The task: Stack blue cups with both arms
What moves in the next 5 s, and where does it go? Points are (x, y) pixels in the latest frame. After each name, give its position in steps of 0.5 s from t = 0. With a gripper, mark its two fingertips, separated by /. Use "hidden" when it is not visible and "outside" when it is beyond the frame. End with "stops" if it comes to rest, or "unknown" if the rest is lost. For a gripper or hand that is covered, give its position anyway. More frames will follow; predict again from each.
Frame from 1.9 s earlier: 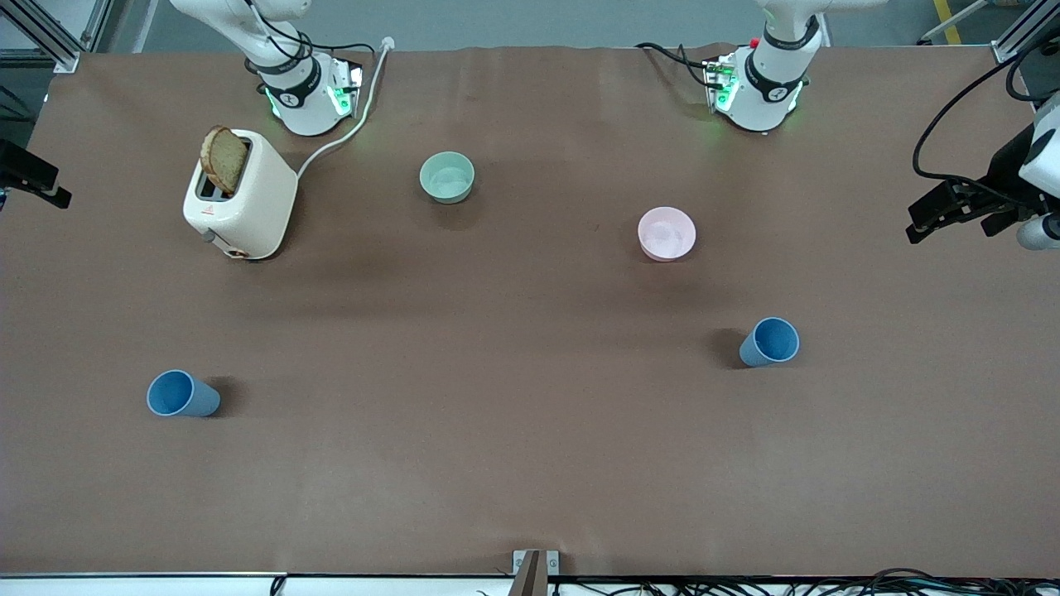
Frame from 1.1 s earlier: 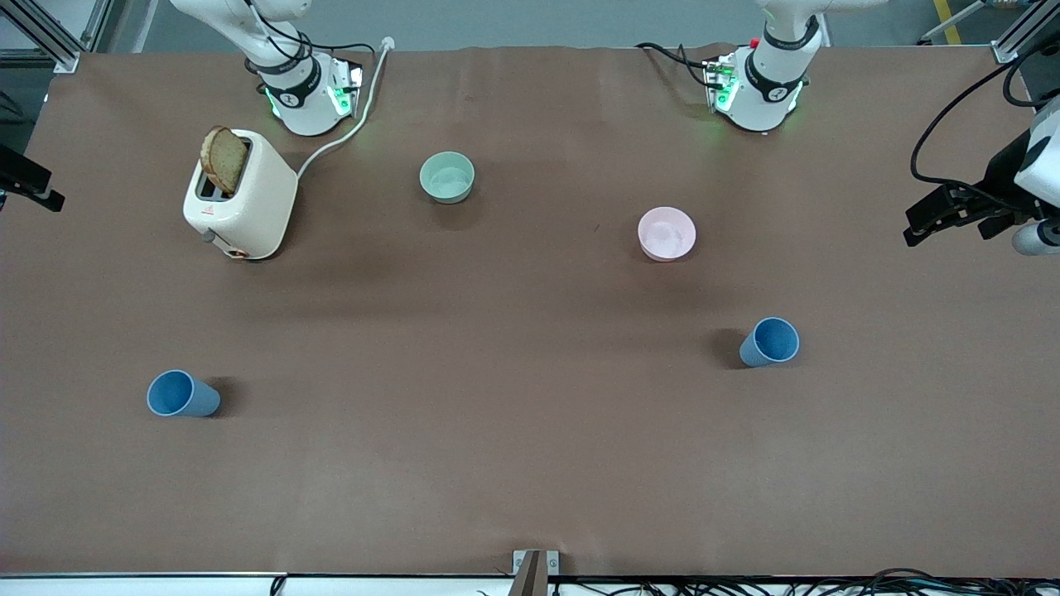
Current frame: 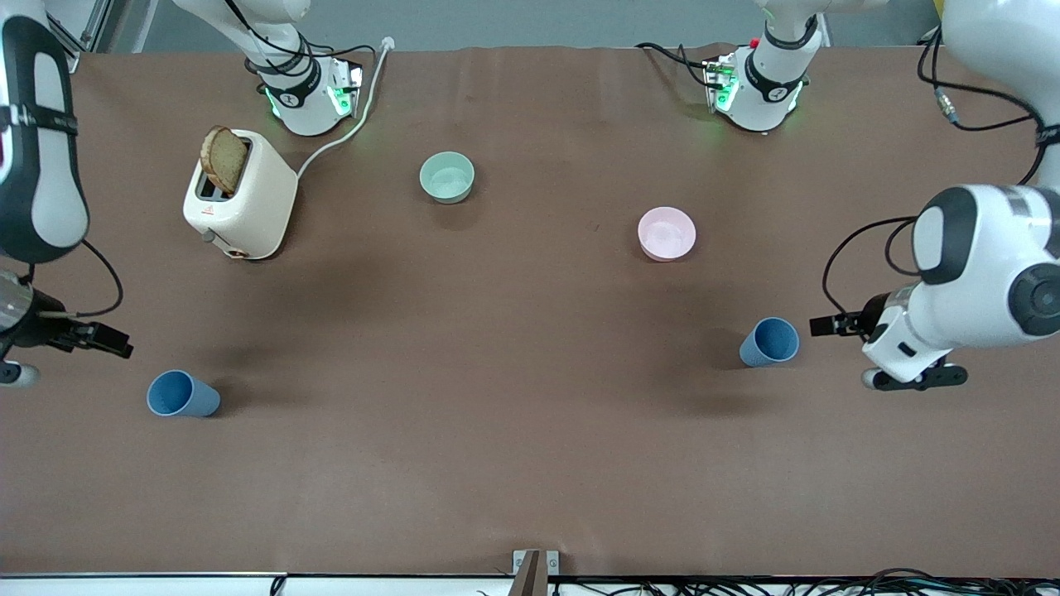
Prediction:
blue cup: (182, 394) (182, 394) (182, 394) (182, 392) (181, 391) (179, 391) (147, 379) (114, 367) (83, 299) (97, 245) (100, 231)
blue cup: (768, 343) (768, 343) (768, 343) (768, 343) (773, 344) (780, 348) (702, 338) (620, 327) hidden hidden hidden
robot's left gripper: (817, 328)/(869, 323) (794, 341)/(842, 337) (782, 353)/(827, 349) (780, 347)/(820, 343) (790, 345)/(805, 343) (799, 344)/(802, 344) (736, 353)/(740, 354) (633, 327)/(637, 328) (562, 326)/(564, 328) (547, 317)/(550, 318) (539, 310)/(553, 317)
robot's right gripper: (71, 346)/(125, 352) (96, 376)/(146, 382) (120, 378)/(161, 386) (141, 382)/(167, 387) (156, 388)/(158, 388) (156, 388)/(158, 388) (142, 396)/(144, 397) (89, 377)/(92, 377) (52, 296)/(55, 297) (64, 233)/(68, 234) (77, 228)/(81, 228)

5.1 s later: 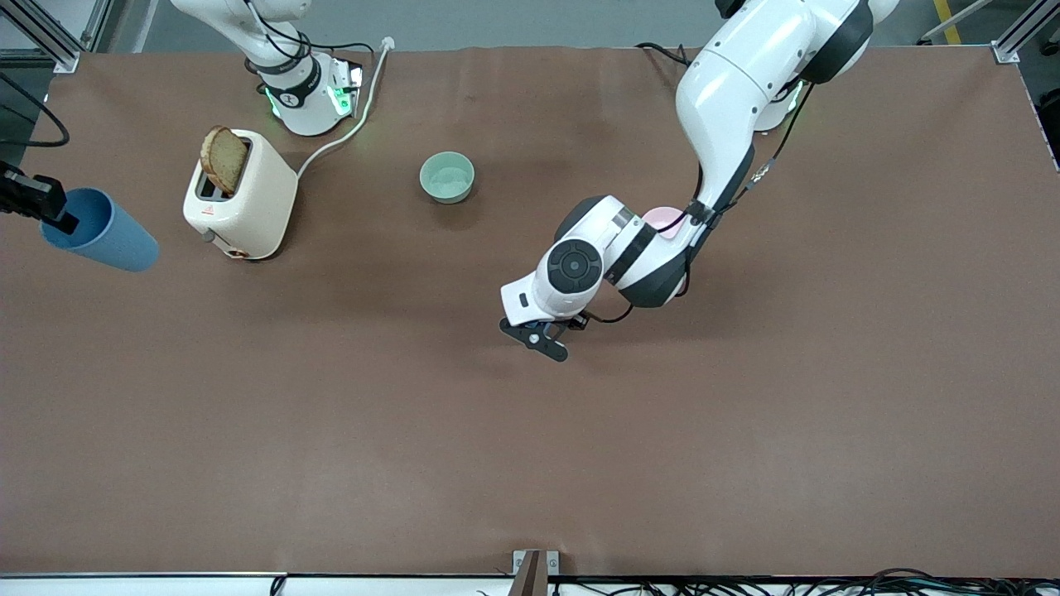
blue cup: (99, 230) (98, 239) (176, 243) (351, 281) (475, 283) (521, 292) (530, 303) (531, 310) stops
robot's left gripper: (535, 308)/(555, 318) (524, 299)/(565, 321) (618, 327)/(673, 344) (776, 380)/(835, 382) (881, 354)/(953, 348) (968, 276)/(1041, 263) (945, 254)/(1016, 245) (934, 259)/(1002, 250) (928, 259)/(996, 252) stops
robot's right gripper: (70, 227)/(73, 228) (66, 236)/(69, 236) (147, 243)/(150, 243) (323, 280)/(327, 281) (466, 282)/(469, 283) (500, 293)/(503, 294) (505, 301)/(508, 301) (509, 306)/(512, 306) (509, 309)/(517, 309) (493, 312)/(527, 313) (348, 303)/(402, 316)

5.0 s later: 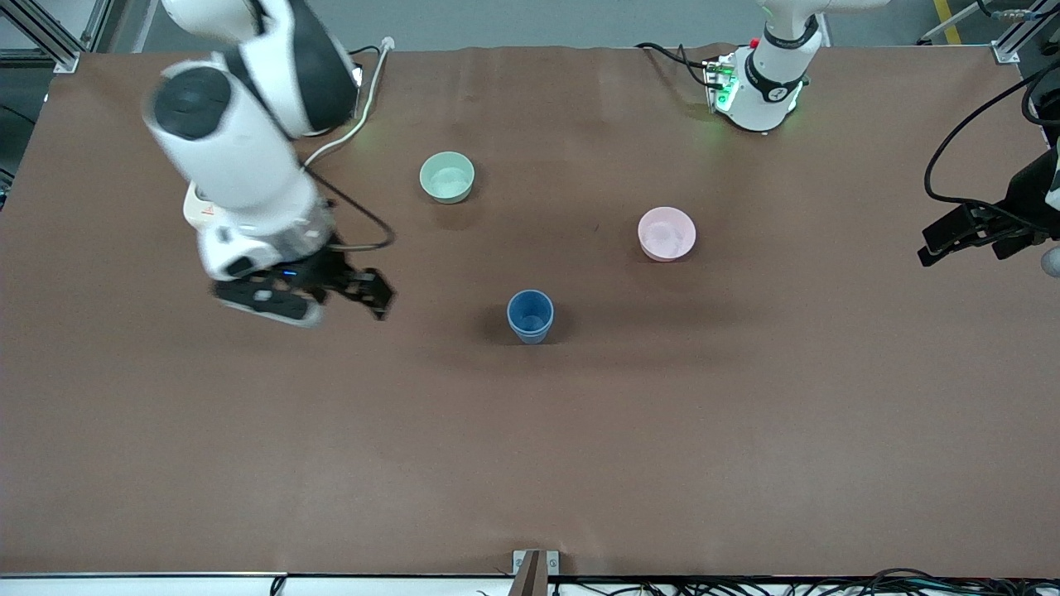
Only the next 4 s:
robot's left gripper: (925, 260)/(993, 253) (921, 260)/(990, 254) (911, 256)/(980, 252) (924, 251)/(995, 246) (928, 252)/(999, 247) (933, 252)/(1004, 247) (931, 236)/(1001, 231) stops
robot's right gripper: (327, 301)/(382, 315) (148, 273)/(206, 293) (15, 211)/(81, 227) outside/(23, 171) outside/(40, 178) outside/(52, 176) stops

